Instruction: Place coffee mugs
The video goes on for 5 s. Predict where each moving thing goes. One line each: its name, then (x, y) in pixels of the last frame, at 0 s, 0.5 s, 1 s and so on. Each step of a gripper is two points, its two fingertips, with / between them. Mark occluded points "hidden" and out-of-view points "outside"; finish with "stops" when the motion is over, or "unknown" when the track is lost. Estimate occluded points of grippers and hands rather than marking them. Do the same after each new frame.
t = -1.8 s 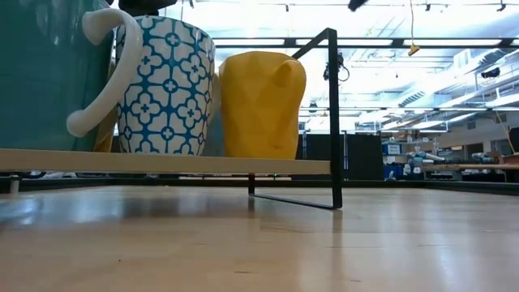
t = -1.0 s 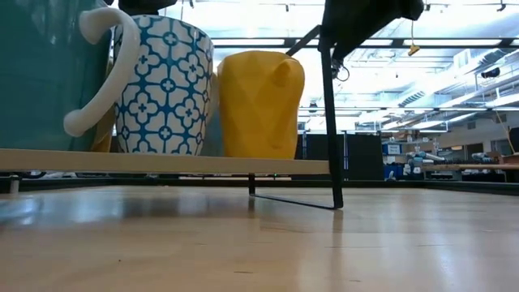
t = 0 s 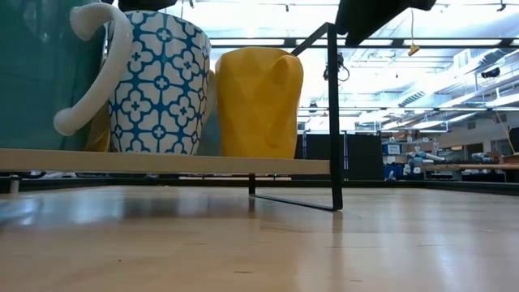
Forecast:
wooden shelf with black metal frame: (168, 159) (167, 159) (167, 159) (201, 155) (258, 147) stops
yellow faceted mug: (259, 102) (257, 101) (256, 101) (267, 73) (300, 59) stops
blue and white floral mug: (157, 82) (156, 81) (152, 80) (114, 70) (88, 58) (83, 55) (79, 53) stops
teal mug with white handle: (53, 73) (51, 73) (49, 72) (18, 67) hidden hidden hidden hidden hidden hidden hidden
robot's right gripper: (341, 29)/(351, 42) (305, 33)/(317, 45) (316, 34)/(321, 40) outside outside outside outside outside outside outside outside

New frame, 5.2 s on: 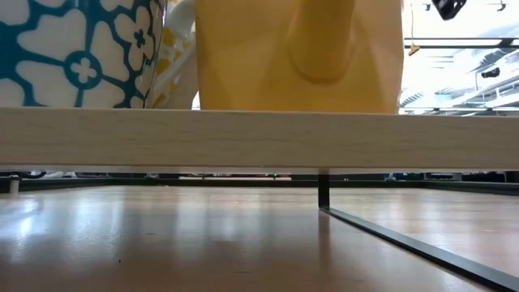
robot's left gripper: (179, 4)/outside (179, 4)/outside (179, 4)/outside (179, 4)/outside (180, 3)/outside (180, 3)/outside (180, 2)/outside outside outside outside (144, 28)/(134, 18)
robot's right gripper: outside outside/(420, 6) (430, 4)/(417, 25) (409, 38)/(400, 54) (387, 56)/(383, 66) (385, 90)/(381, 98) (394, 84)/(389, 93) (401, 77)/(396, 86) stops

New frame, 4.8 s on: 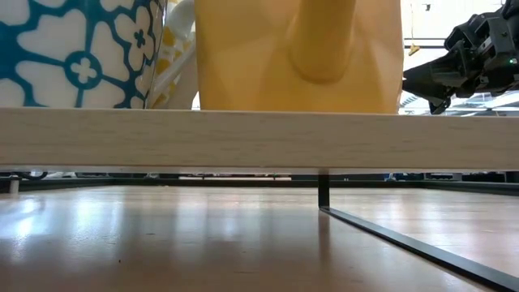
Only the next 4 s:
robot's left gripper: (142, 20)/(132, 9) (138, 36)/(129, 27) (130, 52)/(117, 43) (128, 64)/(114, 56) (128, 60)/(114, 51) (127, 56)/(113, 47) stops

